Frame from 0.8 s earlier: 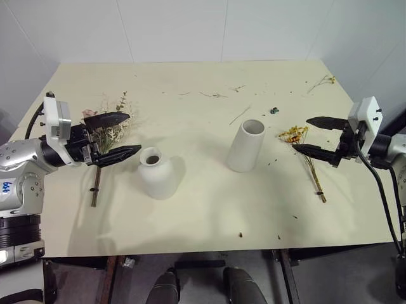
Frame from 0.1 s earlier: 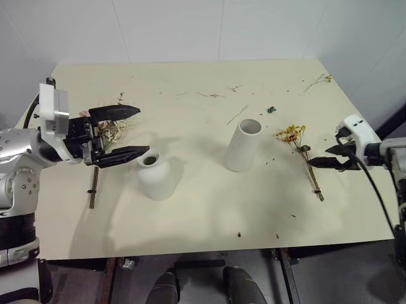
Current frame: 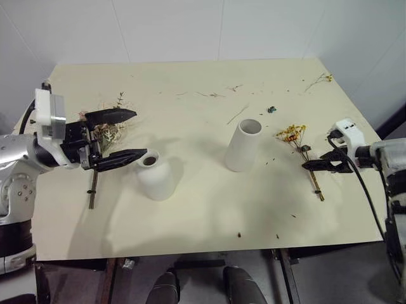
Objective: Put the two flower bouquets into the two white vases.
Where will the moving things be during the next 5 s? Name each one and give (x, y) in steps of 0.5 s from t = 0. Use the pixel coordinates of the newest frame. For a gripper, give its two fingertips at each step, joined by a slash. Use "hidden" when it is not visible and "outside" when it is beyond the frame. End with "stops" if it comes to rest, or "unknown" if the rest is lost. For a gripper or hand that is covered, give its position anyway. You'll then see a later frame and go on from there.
yellow flower bouquet: (301, 153) (304, 153) (315, 113) (322, 5) (279, 43) (259, 71) (253, 92) (247, 113) stops
pink rose bouquet: (108, 137) (108, 137) (108, 137) (108, 137) (108, 137) (108, 137) (108, 137) (108, 137) (111, 135) (95, 45) (119, 22)
left gripper: (136, 114)/(147, 150) (133, 118)/(145, 155) (138, 108)/(150, 144) (152, 101)/(163, 133) (144, 98)/(158, 130) (134, 115)/(146, 141) (123, 146)/(129, 161) (112, 177)/(112, 181) (102, 172)/(101, 175) (113, 97)/(115, 100) (144, 80)/(146, 84)
right gripper: (319, 157)/(302, 165) (308, 161)/(306, 165) (321, 129)/(320, 132) (315, 15)/(310, 18) (273, 72)/(268, 76) (258, 102)/(256, 113) (263, 113)/(262, 135) (268, 124)/(269, 158) (265, 124)/(267, 158) (271, 125)/(267, 155) (276, 125)/(270, 155)

